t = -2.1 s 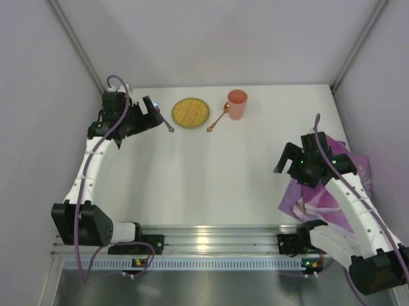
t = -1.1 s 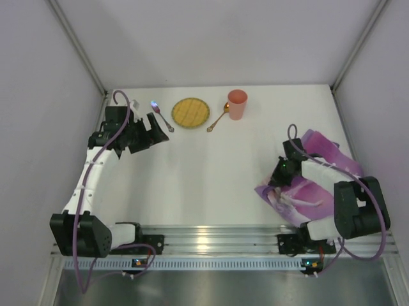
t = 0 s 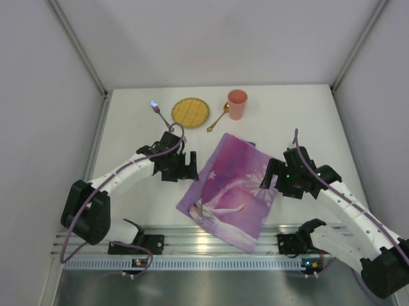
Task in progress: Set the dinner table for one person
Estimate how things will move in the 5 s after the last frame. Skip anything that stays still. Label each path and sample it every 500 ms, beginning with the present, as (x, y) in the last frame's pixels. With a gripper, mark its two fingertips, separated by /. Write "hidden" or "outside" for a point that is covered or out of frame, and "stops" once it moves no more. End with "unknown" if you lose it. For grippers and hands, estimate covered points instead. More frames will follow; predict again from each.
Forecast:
purple printed placemat: (231, 191) (231, 191) (230, 191) (228, 188) (228, 183) (225, 182) stops
yellow woven plate: (190, 112) (190, 112) (190, 112) (190, 112) (190, 112) (190, 112) (190, 112) (191, 112) (194, 111) (198, 110) (204, 109)
robot's left gripper: (178, 180)/(198, 179) (190, 177)/(203, 177) (204, 178)/(204, 178) (187, 180)/(187, 180) (168, 180)/(168, 180) (155, 178)/(155, 178) (137, 156)/(158, 146) (161, 122)/(174, 110) (175, 115)/(184, 106) (181, 114)/(187, 106) (190, 110)/(190, 109)
robot's right gripper: (262, 186)/(283, 193) (265, 190)/(286, 198) (257, 190)/(269, 195) (265, 182)/(265, 182) (288, 173)/(288, 173) (284, 168)/(284, 168) (272, 154)/(293, 161) (276, 157)/(297, 164) (276, 162)/(298, 170) stops

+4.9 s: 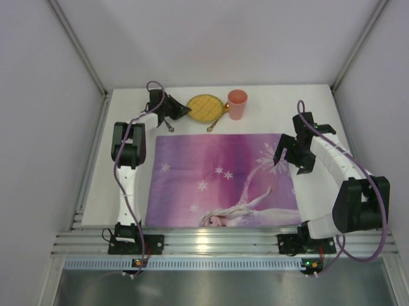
yellow woven plate: (205, 108) (201, 110) (221, 154) (222, 178) (219, 180) stops
pink cup: (237, 105) (237, 105) (237, 105) (237, 105) (236, 105) (234, 105) (249, 104) (271, 146) (272, 145) stops
robot's left gripper: (190, 110)/(190, 110) (186, 111)/(186, 111) (206, 143)/(206, 143) (203, 172)/(205, 171) (195, 160)/(211, 156) (186, 153)/(203, 150) (175, 145)/(193, 140) (188, 122)/(205, 118) (208, 114)/(225, 113) (210, 113)/(217, 113) (213, 116)/(214, 116)
robot's right gripper: (276, 165)/(297, 173) (277, 164)/(299, 172) (275, 162)/(296, 170) (272, 148)/(293, 156) (249, 91)/(265, 101) (235, 107)/(242, 111) (259, 107)/(260, 107) (282, 147)/(283, 147) (279, 146)/(284, 148) (277, 145)/(290, 151) (284, 145)/(300, 153)

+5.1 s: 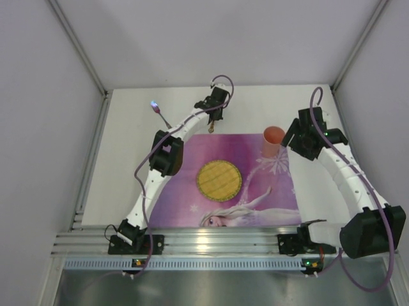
gold spoon: (215, 114) (208, 116) (214, 111) (219, 109) (218, 110) (223, 116) (251, 153) (256, 177) (259, 182) stops
robot's left gripper: (213, 117)/(213, 117) (208, 118)/(208, 118) (216, 107)/(216, 107) (219, 112)/(219, 112) (219, 111)/(219, 111) (211, 119)/(224, 110) (171, 135)/(186, 124) (158, 131)/(175, 122) (152, 122)/(167, 116) (159, 114)/(170, 112) (159, 116)/(159, 116)
robot's right gripper: (286, 145)/(302, 153) (285, 136)/(307, 146) (253, 125)/(275, 130) (218, 128)/(239, 130) (214, 130)/(217, 130) (227, 138)/(227, 138) (254, 175)/(254, 175) (257, 198)/(258, 198) (252, 195)/(270, 198) (256, 193)/(274, 195) (253, 189)/(271, 189)

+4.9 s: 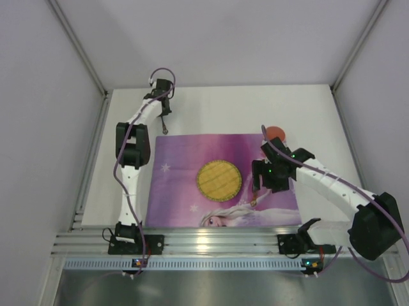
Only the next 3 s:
iridescent fork: (162, 117) (158, 119) (148, 126) (166, 177) (172, 181) stops
robot's left gripper: (160, 116)/(160, 116) (157, 119)/(157, 119) (148, 120)/(148, 120) (167, 173)/(167, 173) (162, 173)/(173, 171) (147, 154)/(170, 150) (122, 159)/(146, 155)
robot's right gripper: (254, 190)/(272, 191) (253, 182)/(273, 183) (253, 177)/(274, 177) (264, 183)/(284, 185) (279, 201)/(298, 204) (284, 192)/(300, 193) (284, 197)/(297, 206)

